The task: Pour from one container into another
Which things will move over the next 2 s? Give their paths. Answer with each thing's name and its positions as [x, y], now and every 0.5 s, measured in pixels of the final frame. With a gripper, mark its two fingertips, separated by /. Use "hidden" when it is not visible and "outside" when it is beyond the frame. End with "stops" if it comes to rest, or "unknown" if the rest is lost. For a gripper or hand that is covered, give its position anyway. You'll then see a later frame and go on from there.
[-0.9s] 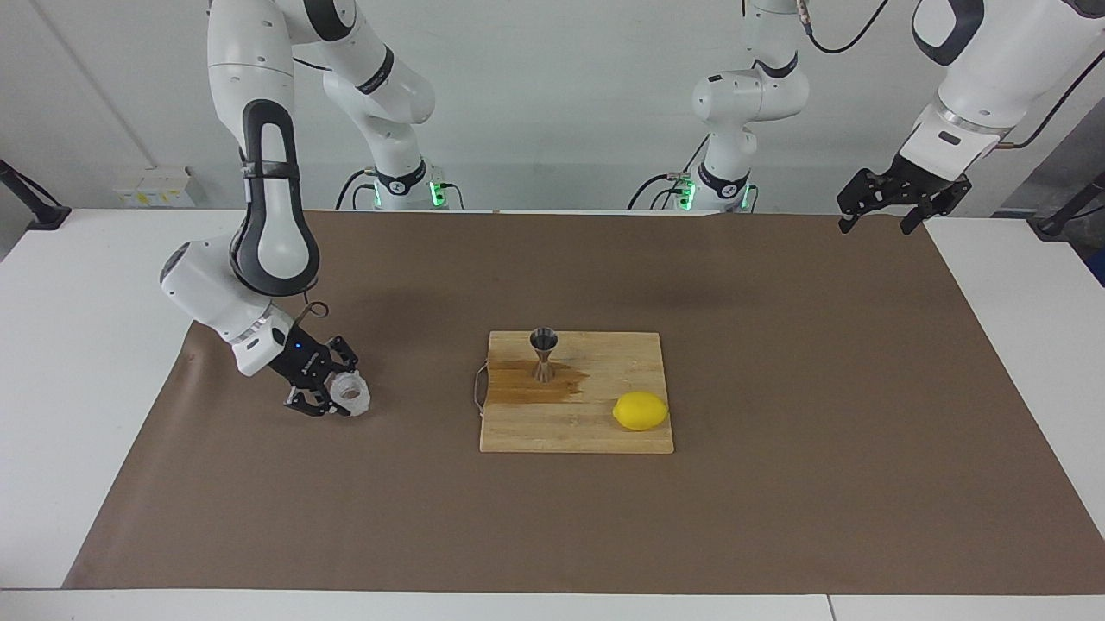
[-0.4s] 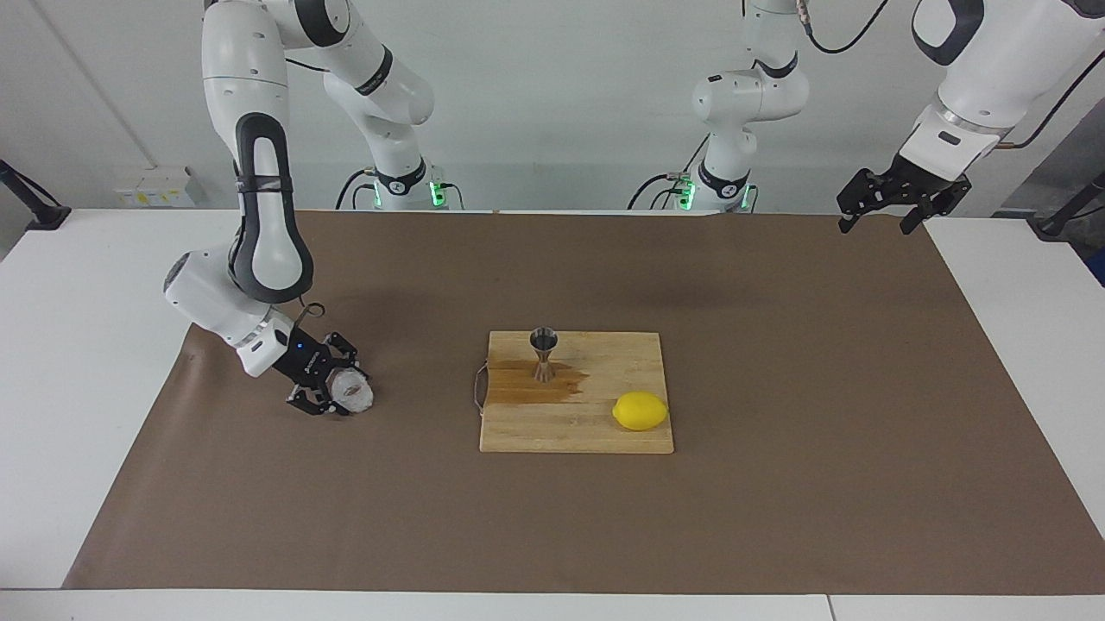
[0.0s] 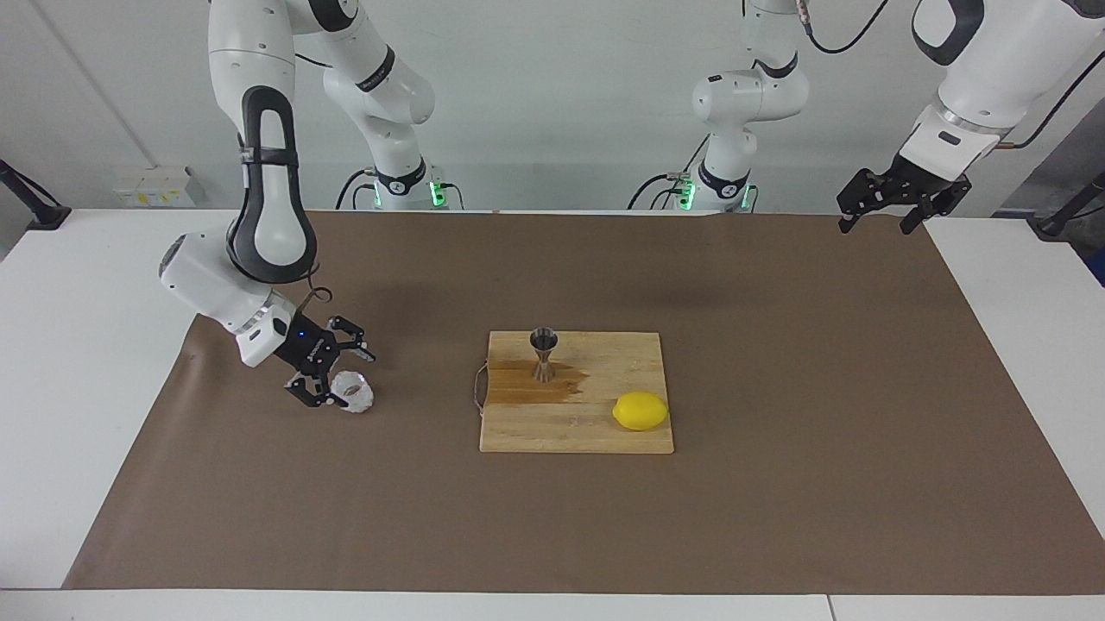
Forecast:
robot's right gripper: [346, 407]/[370, 365] [336, 373]/[367, 330] [311, 314]/[355, 280] [291, 257]/[348, 245] [276, 230]/[333, 230]

